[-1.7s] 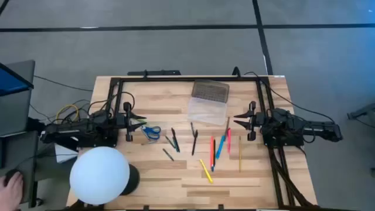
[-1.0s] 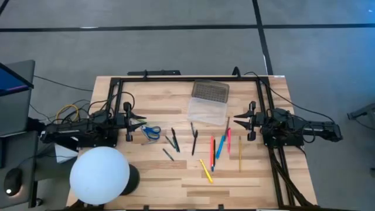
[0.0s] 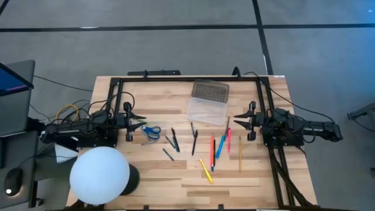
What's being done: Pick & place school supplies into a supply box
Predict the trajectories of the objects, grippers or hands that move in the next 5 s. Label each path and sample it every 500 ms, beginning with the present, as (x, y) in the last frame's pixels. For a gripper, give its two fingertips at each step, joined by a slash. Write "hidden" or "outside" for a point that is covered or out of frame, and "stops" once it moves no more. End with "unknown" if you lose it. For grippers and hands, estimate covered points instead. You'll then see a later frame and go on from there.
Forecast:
robot's left gripper: (146, 119)/(147, 122) (146, 119)/(147, 122) (146, 119)/(147, 122) (146, 119)/(147, 122) (146, 118)/(146, 121) (146, 115)/(146, 118) (143, 110)/(144, 114) (140, 108)/(142, 111) stops
robot's right gripper: (233, 120)/(233, 117) (233, 120)/(233, 117) (233, 120)/(233, 117) (234, 119)/(234, 116) (235, 118)/(235, 115) (236, 117)/(236, 114) (238, 118)/(238, 115) (228, 115)/(229, 111) (223, 120)/(225, 117) (231, 133)/(233, 131) (231, 138)/(235, 135)

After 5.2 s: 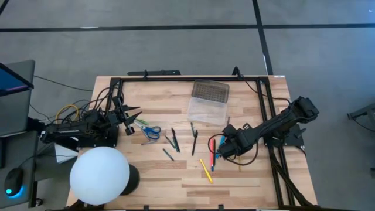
pink pen: hidden hidden hidden hidden hidden (221, 149) (219, 148) (213, 125) hidden hidden (210, 109)
light blue pen: (220, 147) (220, 147) (220, 147) (215, 146) stops
coral pencil with blue eraser: (212, 154) (212, 154) (212, 154) (210, 154) (208, 154) (208, 154) (205, 154) stops
grey pen: (227, 128) (227, 128) (227, 128) (222, 128) (219, 128) (219, 128) (219, 128) hidden (219, 128) stops
robot's left gripper: (140, 107)/(141, 111) (140, 107)/(141, 111) (140, 107)/(141, 111) (140, 107)/(141, 111) (140, 107)/(141, 111) (140, 107)/(141, 111) (140, 107)/(141, 111) (140, 107)/(141, 111) (140, 107)/(142, 111) (144, 112)/(145, 116) (147, 116)/(147, 120)
robot's right gripper: (230, 139)/(235, 135) (228, 143)/(234, 138) (229, 147)/(234, 143) (230, 146)/(231, 145) (230, 149)/(230, 148) (230, 151)/(230, 150) (224, 153)/(224, 153) (216, 127)/(216, 126) (212, 113)/(213, 111) (211, 113)/(214, 108) (205, 124)/(207, 118)

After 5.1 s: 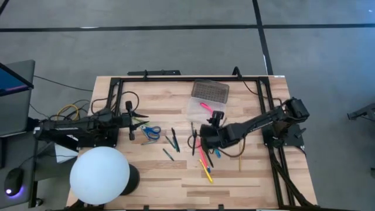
blue-handled scissors: (149, 131) (149, 131) (149, 131) (149, 131) (150, 130) (153, 127) (156, 124) (158, 121) stops
robot's left gripper: (149, 117)/(149, 121) (160, 115)/(160, 118) (157, 128)/(156, 131) (156, 131)/(155, 134) (157, 132)/(156, 135) (159, 131)/(158, 134) (163, 121)/(163, 124) stops
robot's right gripper: (205, 126)/(207, 120) (206, 129)/(207, 124) (212, 139)/(213, 134) (216, 144)/(217, 139) (217, 146)/(218, 141) stops

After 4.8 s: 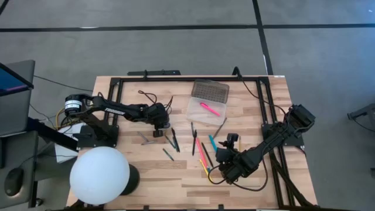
blue-handled scissors: (158, 120) (158, 120) (158, 120) (158, 121) (167, 120) (180, 118) (199, 115) (205, 112) (207, 110) (209, 115) (209, 115)
robot's left gripper: (164, 124)/(164, 126) (165, 123)/(165, 126) (165, 123)/(165, 126) (167, 122)/(167, 125) (175, 124)/(175, 127) (189, 116)/(189, 119) (208, 114)/(208, 117) (219, 109)/(219, 112) (216, 109)/(216, 112) (216, 107)/(216, 112) (193, 118)/(191, 123)
robot's right gripper: (217, 147)/(219, 143) (217, 147)/(219, 143) (217, 147)/(219, 143) (217, 147)/(219, 143) (217, 147)/(219, 142) (217, 147)/(219, 142) (218, 147)/(219, 142) (223, 150)/(225, 145) (234, 150)/(236, 145) (234, 149)/(236, 145) (244, 146)/(248, 143)

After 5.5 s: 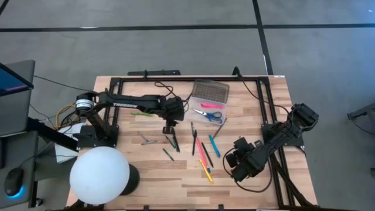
yellow wooden pencil: (240, 154) hidden hidden hidden hidden (230, 150) (225, 140) hidden hidden (206, 111) (206, 111)
robot's left gripper: (178, 118)/(178, 122) (170, 121)/(170, 125) (170, 121)/(169, 125) (169, 122)/(168, 126) (169, 124)/(168, 128) (169, 124)/(168, 128) (169, 123)/(168, 128) (168, 122)/(168, 126) (163, 123)/(163, 127) (164, 123)/(163, 127) (157, 128)/(156, 132)
robot's right gripper: (237, 151)/(243, 148) (236, 153)/(243, 150) (238, 154)/(242, 152) (237, 157)/(238, 156) (235, 152)/(235, 152) (230, 150)/(230, 150) (224, 143)/(224, 143) (210, 116)/(210, 116) (209, 109)/(209, 108) (207, 109)/(210, 105) (210, 119)/(213, 114)

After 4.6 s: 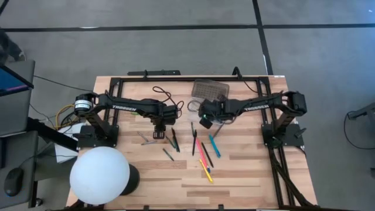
lime green pen: (142, 114) hidden hidden (142, 114) hidden (142, 114) (143, 115) (144, 116) (148, 117) (157, 118) (166, 116)
robot's left gripper: (164, 124)/(163, 128) (154, 126)/(154, 130) (153, 116)/(153, 120) (150, 112)/(150, 116) (147, 114)/(147, 118) (143, 113)/(143, 117) (146, 116)/(146, 118) (148, 117)/(148, 118) (153, 118)/(153, 119) (164, 120)/(164, 121) (170, 116)/(170, 117)
robot's right gripper: (207, 111)/(210, 107) (211, 120)/(214, 115) (223, 135)/(227, 130) (227, 139)/(230, 134) stops

